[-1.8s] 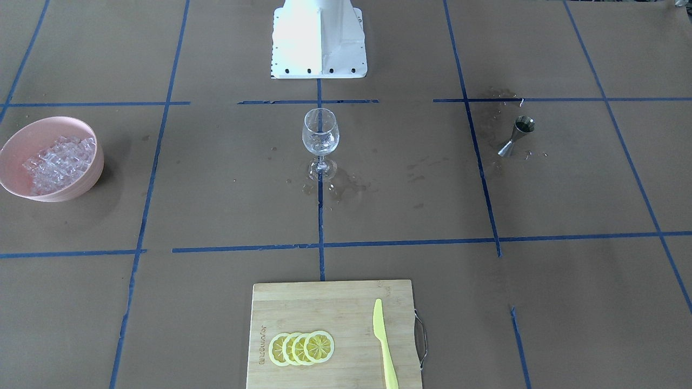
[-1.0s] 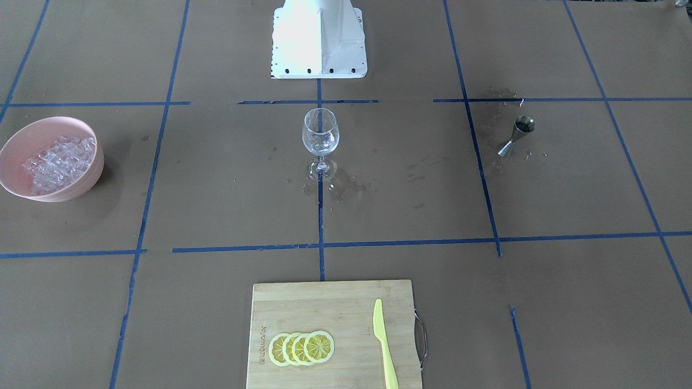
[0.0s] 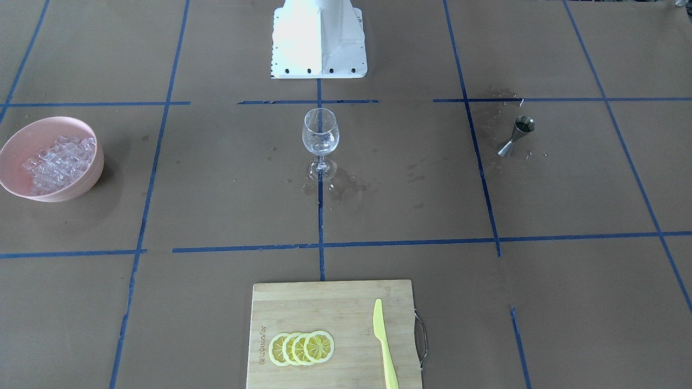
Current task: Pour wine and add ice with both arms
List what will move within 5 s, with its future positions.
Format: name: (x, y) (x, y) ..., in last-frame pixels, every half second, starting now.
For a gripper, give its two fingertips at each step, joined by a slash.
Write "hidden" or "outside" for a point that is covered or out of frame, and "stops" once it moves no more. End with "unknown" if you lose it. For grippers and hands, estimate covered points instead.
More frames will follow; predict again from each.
robot's left gripper: outside outside/(680, 126) (640, 128)/(602, 114) (577, 119)/(544, 102) (551, 118)/(519, 103) (536, 119)/(503, 109) (526, 132)/(493, 124) (535, 138)/(500, 134) (530, 145)/(497, 142) (524, 149)/(503, 147) (521, 149)/(511, 148)

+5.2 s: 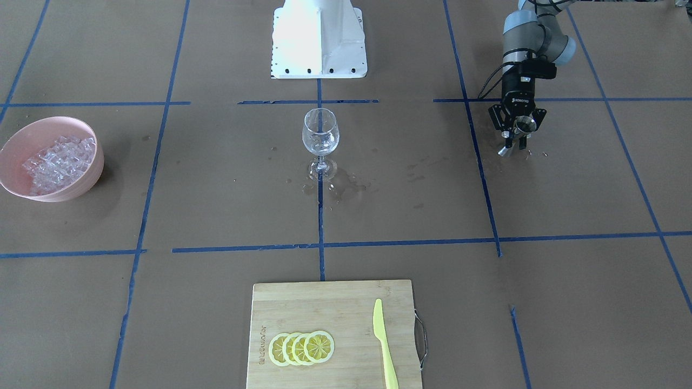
steel jigger: (517, 135) (514, 126) (487, 121) (448, 120) (409, 119) (381, 119) (362, 118) (352, 113) (352, 115) stops
robot's left gripper: (522, 149)/(513, 148) (518, 144)/(510, 143) (496, 132)/(487, 130) (445, 123)/(435, 121) (412, 131)/(402, 129) (379, 142)/(370, 140) (361, 134)/(354, 131) (352, 128)/(346, 126) (352, 130)/(349, 128) (354, 135)/(352, 133) (353, 135)/(353, 133)

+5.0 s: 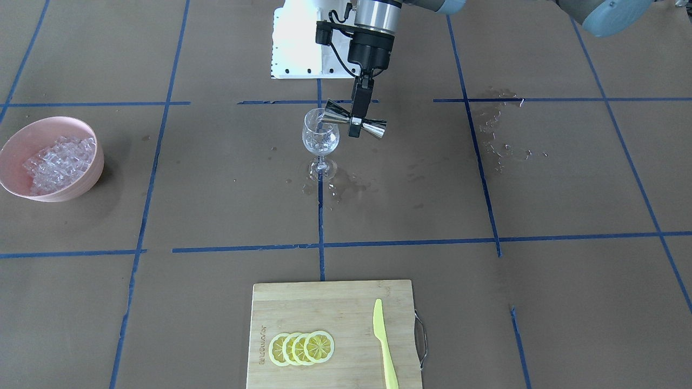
steel jigger: (355, 120) (351, 119) (358, 121) (371, 124) (429, 129) (495, 138) (555, 150) (548, 149) (541, 148) (535, 147) (530, 145)
robot's left gripper: (353, 135)/(353, 133) (349, 134)/(350, 132) (349, 133)/(351, 131) (364, 139)/(361, 136) (424, 147)/(416, 144) (505, 152)/(496, 149) (553, 166)/(544, 164) (547, 163)/(539, 162) (538, 163)/(530, 162) (532, 164)/(524, 163) (529, 162)/(517, 160)

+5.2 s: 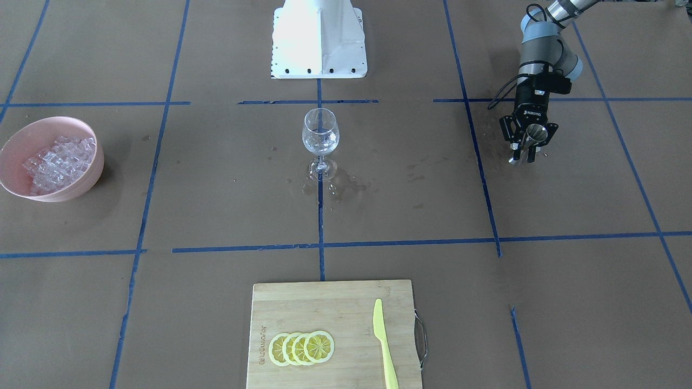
clear ice cube: (55, 166) (55, 166) (55, 166) (55, 166) (55, 166) (55, 166) (55, 166) (55, 165) (57, 160) (58, 154) (85, 151)
robot's left gripper: (529, 162)/(515, 160) (534, 160)/(505, 155) (533, 155)/(500, 145) (556, 131)/(523, 119) (595, 125)/(560, 112) (640, 140)/(601, 127) (657, 149)/(616, 137) (660, 149)/(618, 137) (664, 148)/(621, 137) (676, 146)/(631, 136) (685, 162)/(641, 151)
robot's right gripper: outside outside outside outside (5, 175)/outside (51, 162)/(12, 165) (60, 162)/(27, 160) (60, 161)/(38, 159) (62, 154)/(53, 153) (57, 146)/(49, 146) (96, 147)/(88, 148)

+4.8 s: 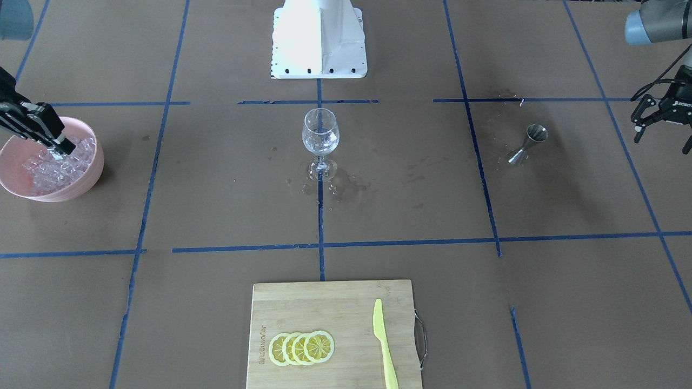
clear ice cube: (58, 151) (117, 150) (208, 132) (303, 111) (310, 112) (317, 113) (319, 125) (320, 138) stops
robot's left gripper: (682, 152)/(638, 142) (685, 172)/(641, 161) (675, 172)/(636, 159) (674, 171)/(635, 159) (675, 171)/(635, 159) (675, 171)/(635, 159) (675, 171)/(635, 159) (685, 175)/(643, 164) outside/(656, 165) outside outside
robot's right gripper: (67, 147)/(59, 147) (150, 145)/(142, 146) (256, 131)/(248, 132) (311, 110)/(302, 111) (323, 104)/(315, 105) (327, 105)/(315, 106) (329, 104)/(294, 107) (244, 127)/(209, 124) (123, 149)/(83, 146) (9, 166)/outside outside

